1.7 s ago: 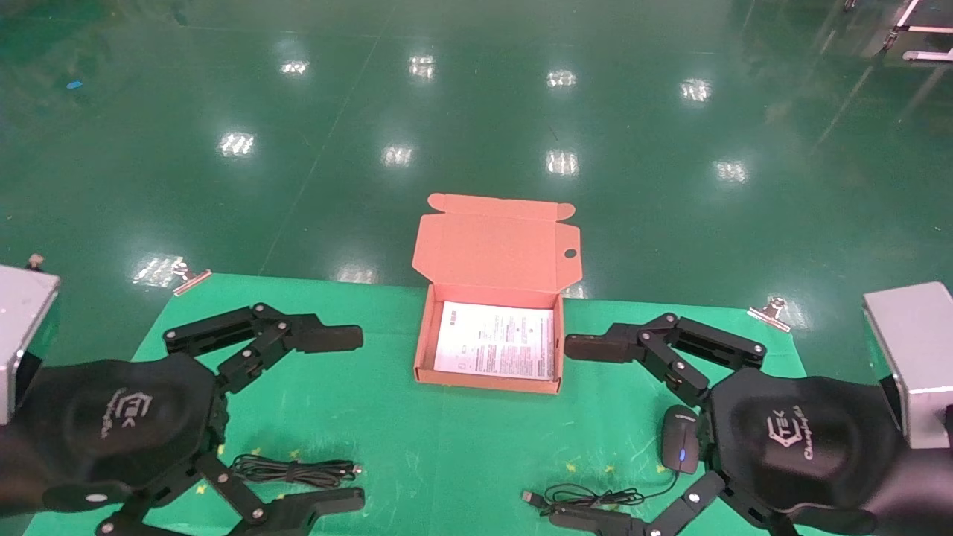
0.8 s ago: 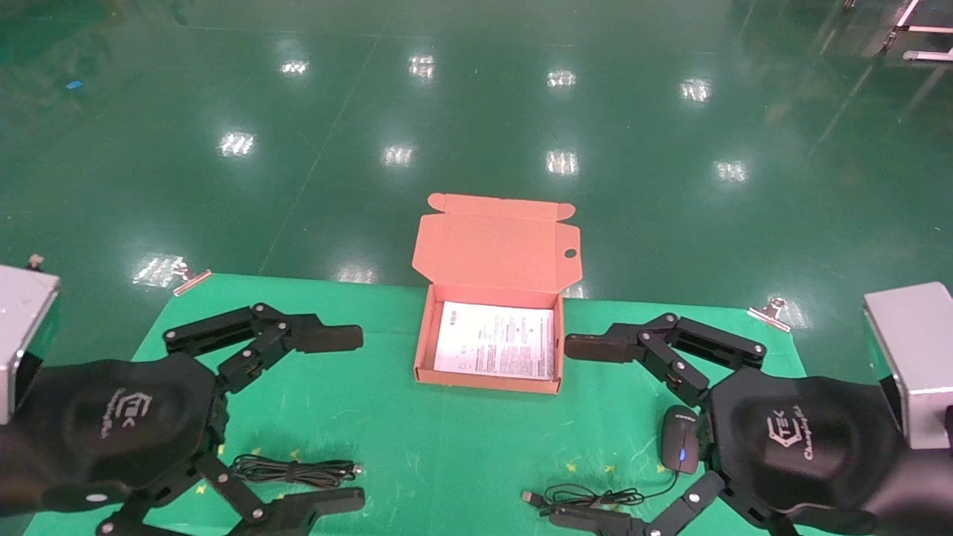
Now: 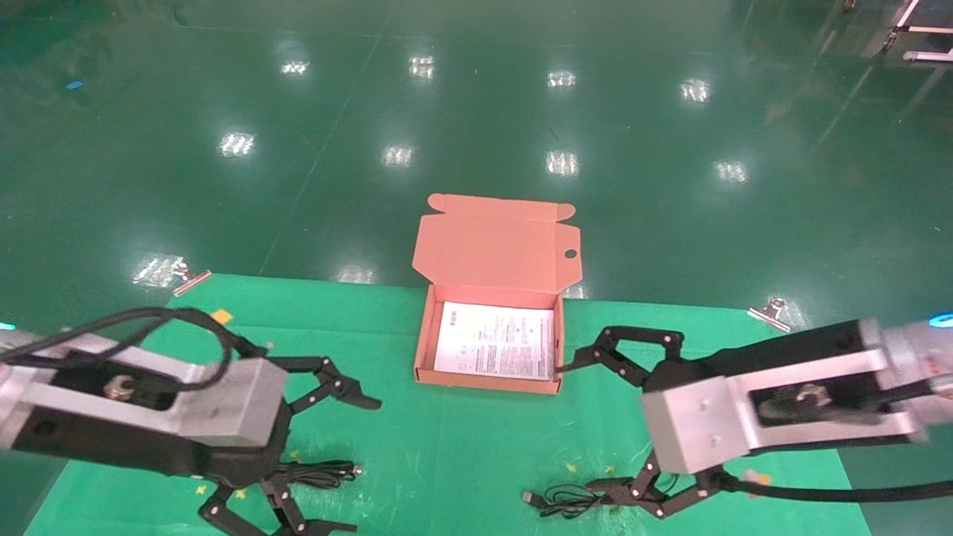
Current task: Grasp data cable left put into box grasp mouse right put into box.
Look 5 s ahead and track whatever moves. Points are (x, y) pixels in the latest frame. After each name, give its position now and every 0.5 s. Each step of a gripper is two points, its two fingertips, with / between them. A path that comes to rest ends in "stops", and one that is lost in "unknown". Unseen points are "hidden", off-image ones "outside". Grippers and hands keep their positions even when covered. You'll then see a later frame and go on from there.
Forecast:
black coiled data cable: (295, 472) (295, 472) (295, 472) (295, 472) (295, 472) (295, 473) (295, 475) (295, 476) (287, 472) (258, 416) (284, 243)
black wired mouse: (679, 439) (679, 439) (679, 439) (679, 439) (679, 439) (679, 439) (679, 439) (679, 439) (679, 437) (665, 402) (600, 278)
robot's left gripper: (360, 522)/(381, 418) outside/(339, 460) (275, 520)/(310, 453) (275, 509)/(298, 447) (284, 514)/(298, 454) (282, 514)/(294, 455) (286, 509)/(296, 459) (292, 497)/(297, 473) (287, 486)/(289, 480) (259, 403)/(261, 397) (292, 250)/(292, 244)
robot's right gripper: (580, 484)/(563, 387) (621, 500)/(584, 428) (634, 510)/(597, 448) (632, 525)/(603, 464) (626, 526)/(602, 467) (626, 523)/(603, 466) (622, 518)/(603, 469) (614, 506)/(605, 483) (618, 487)/(617, 482) (648, 372)/(648, 368) (590, 204)/(591, 200)

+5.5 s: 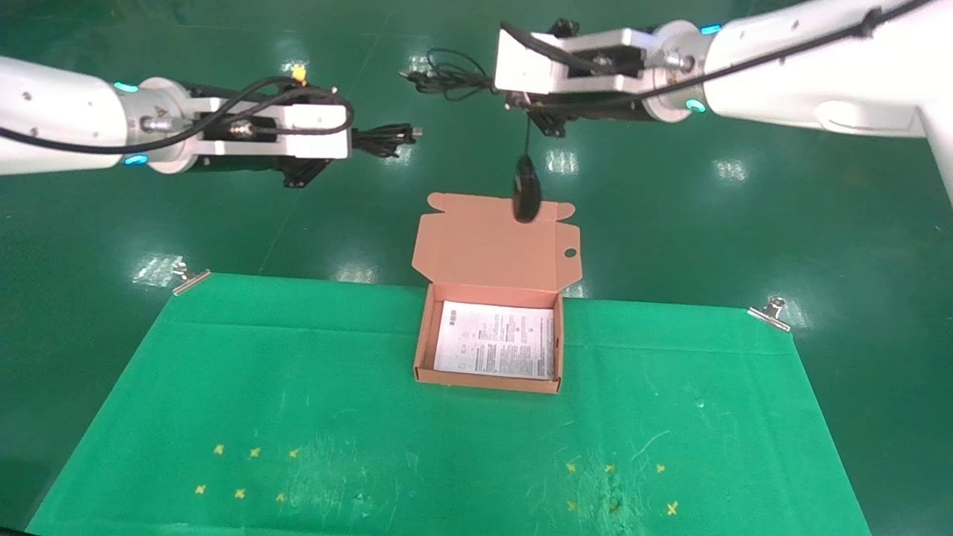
black coiled data cable: (343, 140) (332, 147) (294, 232) (245, 268) (234, 268) (234, 268) (234, 268) (274, 274) (387, 277) (459, 287) (487, 297)
black wired mouse: (526, 189) (536, 194) (530, 262) (499, 298) (472, 320) (463, 354) (475, 359) (488, 362) stops
robot's left gripper: (337, 158)/(337, 152) (338, 166)/(338, 160) (297, 252)/(297, 246) (240, 276)/(241, 271) (231, 279)/(232, 273) (231, 279)/(231, 274) (232, 279)/(232, 274) (287, 284)/(287, 278) (403, 286)/(404, 281) (469, 295)/(470, 291) (491, 300)/(492, 295)
robot's right gripper: (515, 104)/(515, 99) (512, 114)/(512, 109) (499, 191)/(499, 187) (469, 238)/(469, 234) (445, 268)/(445, 264) (452, 289)/(452, 285) (481, 305)/(481, 301) (510, 303)/(513, 290) (607, 281)/(620, 243) (662, 277)/(683, 221) (670, 276)/(693, 217)

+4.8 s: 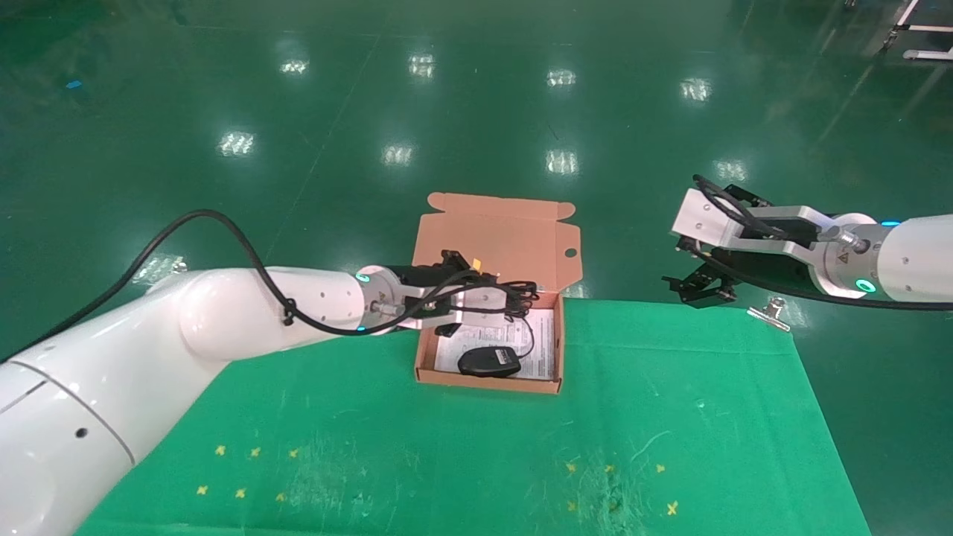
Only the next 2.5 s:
black coiled data cable: (482, 295) (494, 300) (496, 316) (496, 328) stops
robot's left gripper: (486, 298)/(487, 293) (493, 301)/(494, 295) (481, 273)/(483, 254) (469, 267)/(467, 223) (470, 322)/(454, 265) (465, 344)/(443, 282)
robot's right gripper: (668, 277)/(691, 218) (671, 275)/(694, 216) (672, 256)/(696, 196) (665, 257)/(689, 197) (616, 336)/(640, 279) (580, 380)/(604, 320)

